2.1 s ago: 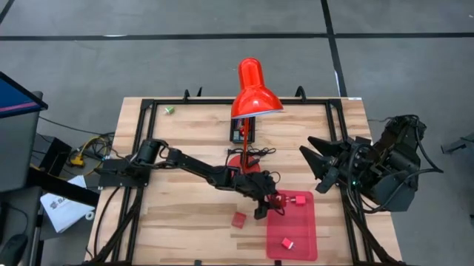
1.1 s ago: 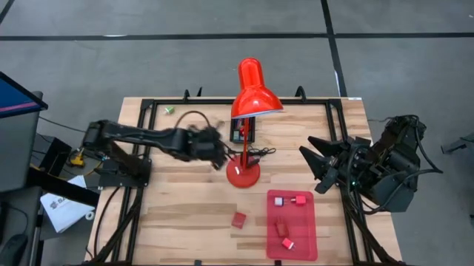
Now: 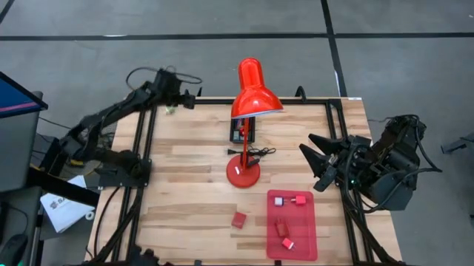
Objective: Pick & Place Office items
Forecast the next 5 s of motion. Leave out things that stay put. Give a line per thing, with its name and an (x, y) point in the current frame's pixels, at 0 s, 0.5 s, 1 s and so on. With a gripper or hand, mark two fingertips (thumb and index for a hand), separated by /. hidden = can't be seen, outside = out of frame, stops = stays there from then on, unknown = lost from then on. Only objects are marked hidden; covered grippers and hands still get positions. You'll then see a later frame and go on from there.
green charger: (170, 110) (170, 110) (170, 110) (170, 110) (170, 110) (171, 110) (175, 115) hidden hidden hidden (277, 199)
robot's left gripper: (184, 98)/(192, 99) (170, 103)/(176, 111) (166, 104)/(173, 110) (167, 107)/(174, 112) (168, 110)/(174, 115) (171, 108)/(177, 111) (171, 115)/(175, 117) (183, 143)/(185, 146) (196, 198)/(195, 203) (260, 200)/(259, 205) (275, 198)/(275, 203)

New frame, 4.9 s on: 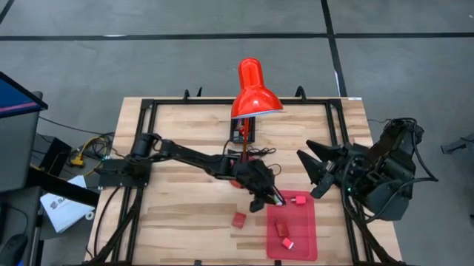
green charger: (276, 199) (278, 199) (275, 210) (273, 215) stops
robot's left gripper: (275, 197)/(275, 203) (276, 198)/(276, 203) (277, 191)/(279, 200) (257, 194)/(256, 205) (225, 206)/(228, 213) (235, 215)/(241, 219) (236, 216)/(243, 219) (231, 215)/(238, 220) (233, 220)/(238, 227) (243, 208)/(245, 222) (240, 218)/(243, 231)
robot's right gripper: (298, 150)/(306, 142) (298, 150)/(306, 142) (298, 149)/(306, 140) (297, 149)/(306, 140) (297, 150)/(305, 141) (298, 164)/(304, 153) (303, 173)/(308, 161) (303, 174)/(308, 162) (303, 174)/(308, 162) (305, 177)/(309, 164) (307, 184)/(311, 170)

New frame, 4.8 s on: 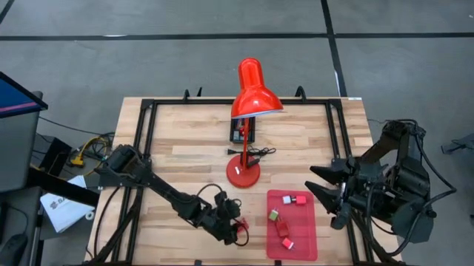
red charger: (241, 225) (245, 223) (238, 218) (230, 213) (224, 210) (231, 211) (252, 213) (248, 212) (243, 211) stops
robot's left gripper: (240, 210)/(244, 224) (244, 218)/(247, 231) (236, 206)/(240, 219) (222, 198)/(229, 213) (220, 201)/(228, 214) (221, 203)/(226, 211) (260, 210)/(260, 218) (250, 213)/(245, 217) (247, 214)/(242, 217) stops
robot's right gripper: (306, 180)/(310, 167) (310, 187)/(313, 173) (310, 188)/(313, 174) (311, 188)/(314, 174) (311, 188)/(314, 174) (311, 188)/(314, 175) (306, 200)/(309, 184) (284, 222)/(282, 202) (263, 221)/(258, 202) (246, 221)/(241, 203) (244, 217)/(241, 209)

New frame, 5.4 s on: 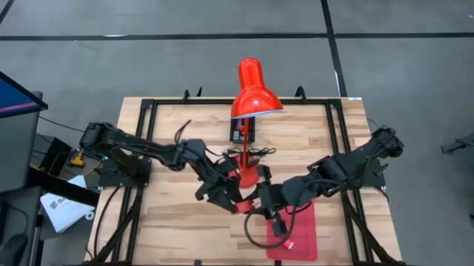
red charger: (243, 207) (259, 213) (275, 219) (291, 225) (291, 224) stops
robot's left gripper: (244, 208)/(235, 212) (211, 167)/(210, 179) (201, 157)/(206, 167) (199, 146)/(204, 155) (194, 146)/(200, 155) (188, 154)/(190, 161) (201, 141)/(201, 148) (187, 150)/(187, 156) (186, 150)/(186, 156) (187, 147)/(189, 152) (188, 149)/(190, 155)
robot's right gripper: (245, 214)/(243, 206) (276, 220)/(275, 212) (295, 222)/(299, 217) (293, 222)/(298, 220) (294, 222)/(304, 217) (295, 186)/(302, 182) (299, 159)/(304, 156) (292, 166)/(298, 163) (291, 176)/(298, 173) (320, 249)/(326, 242) (238, 201)/(239, 192)

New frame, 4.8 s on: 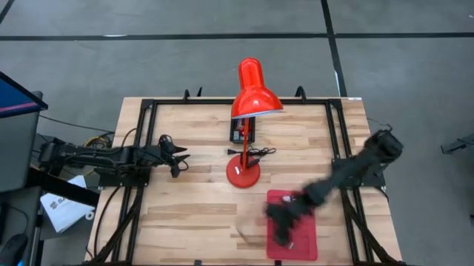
red-gloved hand: outside outside outside outside outside outside outside (1, 260)/(10, 253) (2, 247)/(14, 243) (4, 243)/(18, 240) (4, 243)/(18, 241)
robot's right gripper: (278, 244)/(280, 233) (239, 172)/(237, 162) (280, 172)/(278, 161) (297, 176)/(294, 165) (300, 169)/(298, 161) (299, 165)/(298, 159) stops

